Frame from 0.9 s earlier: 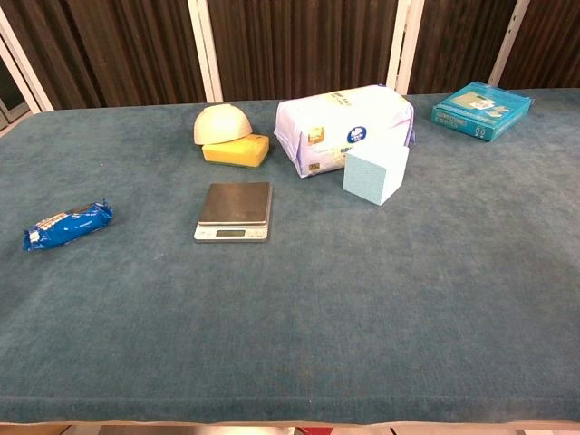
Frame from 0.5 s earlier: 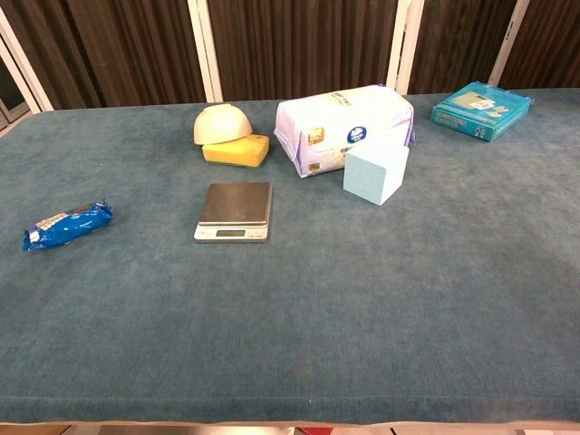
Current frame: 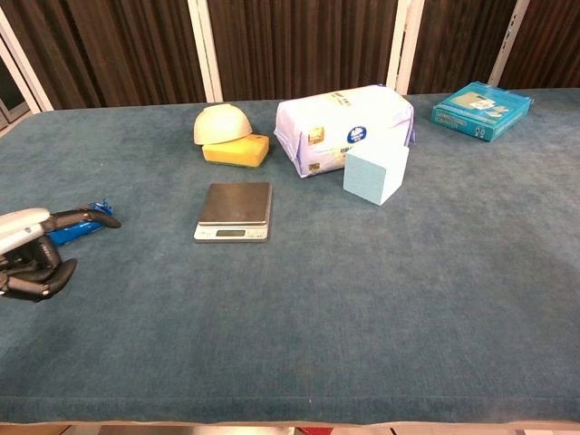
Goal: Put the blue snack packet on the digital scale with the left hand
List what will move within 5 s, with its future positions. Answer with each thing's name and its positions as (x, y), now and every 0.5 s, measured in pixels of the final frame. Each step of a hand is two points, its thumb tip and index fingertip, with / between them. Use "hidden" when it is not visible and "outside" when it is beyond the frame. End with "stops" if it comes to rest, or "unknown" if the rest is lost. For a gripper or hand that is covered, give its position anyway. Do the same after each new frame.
left robot hand: (73, 261)/(120, 225) (165, 239)/(196, 216) (178, 245)/(205, 225) (182, 248)/(209, 230) (179, 248)/(205, 231) (176, 250)/(204, 233) (176, 251)/(205, 235) (177, 252)/(205, 234) (168, 220)/(180, 146) (95, 239)/(103, 175) (76, 248)/(86, 194)

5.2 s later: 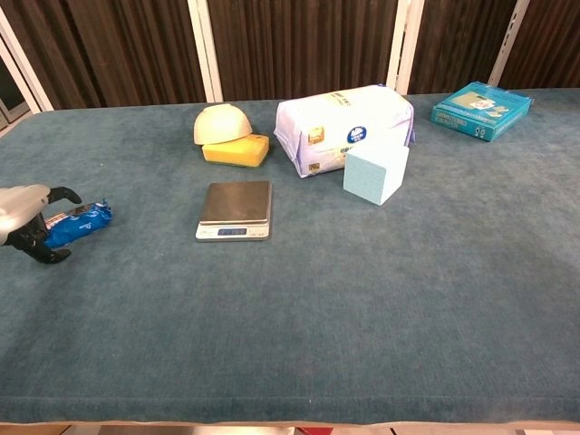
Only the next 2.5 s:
blue snack packet: (69, 226) (68, 208) (175, 168) (234, 180) stops
left robot hand: (69, 252)/(80, 201) (72, 220)/(74, 192) (177, 182)/(179, 150) (227, 204)/(236, 169) (237, 190)/(247, 142) (137, 186)/(155, 116)

